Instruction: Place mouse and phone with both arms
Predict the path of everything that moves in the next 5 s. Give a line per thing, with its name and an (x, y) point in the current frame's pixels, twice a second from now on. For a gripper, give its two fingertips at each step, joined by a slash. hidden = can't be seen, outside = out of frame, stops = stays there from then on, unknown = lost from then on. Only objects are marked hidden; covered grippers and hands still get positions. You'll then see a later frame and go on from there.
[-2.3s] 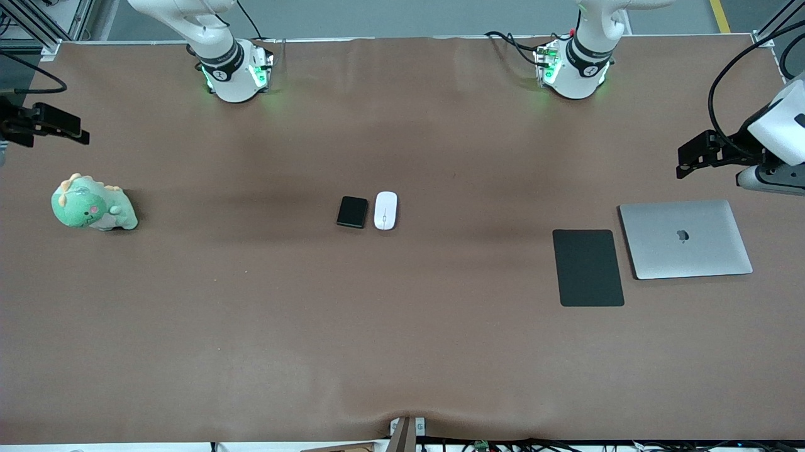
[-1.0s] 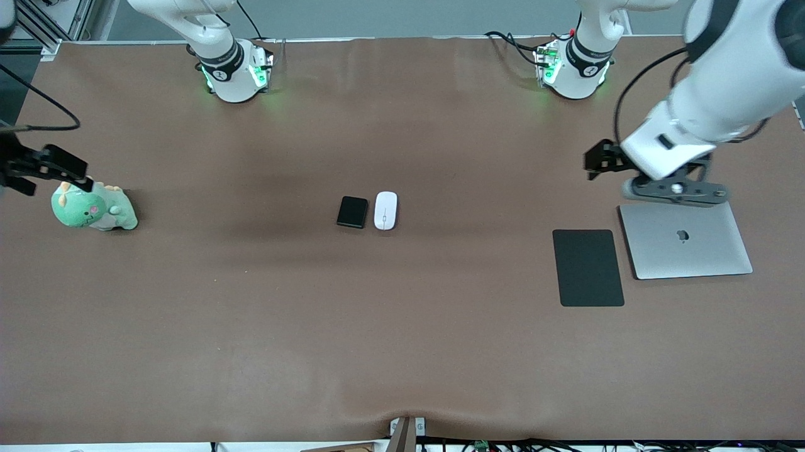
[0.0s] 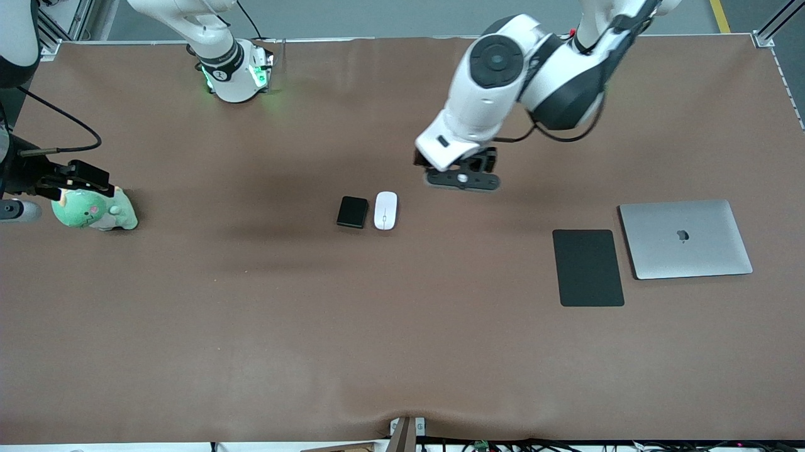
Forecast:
robot's left gripper: (427, 170)/(468, 174) (386, 165)/(423, 168) (370, 178)/(404, 180) (367, 201)/(400, 201) (369, 211)/(402, 211) (370, 213)/(401, 213) (371, 215)/(402, 214) (373, 213)/(398, 213) (380, 222)/(399, 221) (415, 251)/(437, 247) (480, 270)/(502, 265)
robot's right gripper: (63, 196)/(111, 192) (79, 191)/(125, 188) (90, 187)/(134, 184) (91, 190)/(135, 186) (95, 179)/(139, 176) (105, 172)/(147, 167) (144, 175)/(184, 168) (179, 179)/(217, 175) (207, 182)/(243, 179) (254, 189)/(289, 188) (298, 200)/(332, 200)

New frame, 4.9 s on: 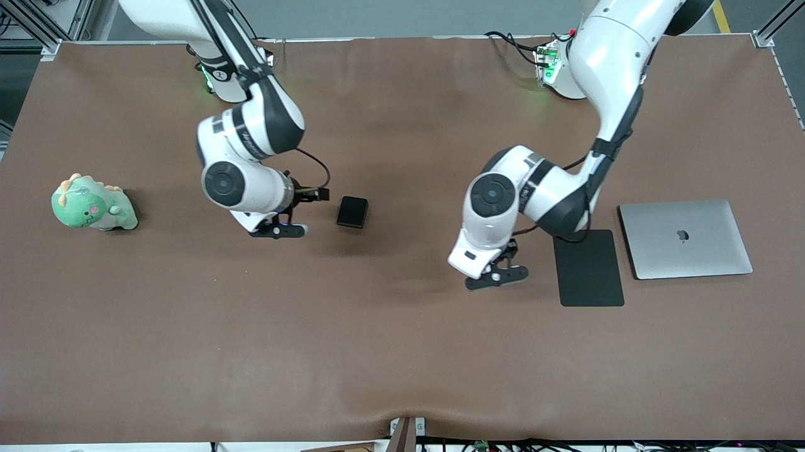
small black folded phone: (352, 212) (352, 212) (352, 212) (352, 212) (352, 212) (348, 212) (319, 217) (278, 222) (236, 215) (219, 212) (201, 209)
robot's left gripper: (470, 268)/(493, 263) (529, 279)/(552, 277) (574, 286)/(597, 287) (570, 289)/(591, 292) (567, 286)/(588, 289) (563, 287)/(597, 292) (576, 283)/(616, 288) (602, 255)/(647, 259) (655, 202)/(707, 206) (683, 151)/(740, 153) (687, 140)/(741, 142)
robot's right gripper: (290, 197)/(324, 196) (318, 208)/(350, 208) (331, 212)/(362, 215) (339, 209)/(369, 211) (338, 210)/(369, 212) (340, 210)/(364, 212) (313, 215)/(340, 219) (267, 221)/(293, 223) (222, 215)/(248, 214) (193, 213)/(218, 210) (181, 208)/(205, 205)

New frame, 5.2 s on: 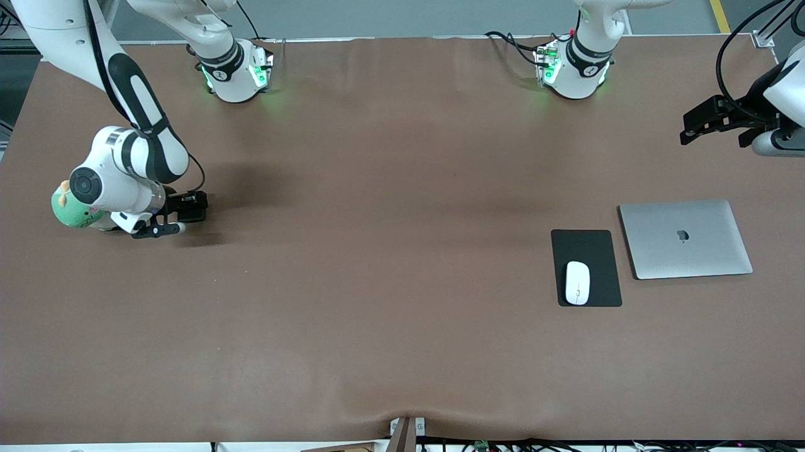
robot's right gripper: (181, 208)/(204, 204) (181, 206)/(207, 202) (177, 208)/(206, 203) (157, 228)/(188, 220) (120, 237)/(156, 226) (72, 233)/(114, 220) (13, 225)/(64, 212) outside/(44, 158) (22, 139)/(71, 131) (29, 147)/(77, 139) (30, 147)/(84, 139)

